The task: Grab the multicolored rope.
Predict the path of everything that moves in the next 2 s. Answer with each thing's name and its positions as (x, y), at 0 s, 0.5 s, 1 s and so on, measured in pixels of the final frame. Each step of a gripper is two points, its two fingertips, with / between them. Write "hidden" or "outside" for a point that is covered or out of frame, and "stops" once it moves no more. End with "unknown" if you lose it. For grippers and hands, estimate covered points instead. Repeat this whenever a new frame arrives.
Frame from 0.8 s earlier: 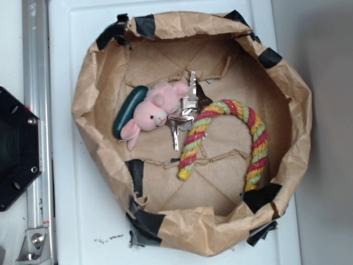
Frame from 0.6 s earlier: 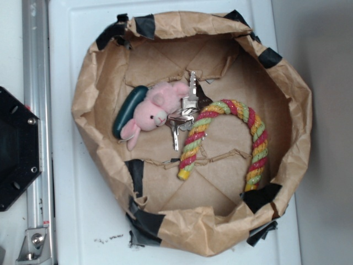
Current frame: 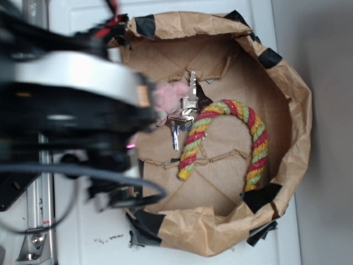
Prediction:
robot's right gripper: (78, 101)/(81, 178) (208, 93)/(203, 149) (233, 97)/(231, 146) (234, 104)/(232, 145) (235, 111)/(235, 135)

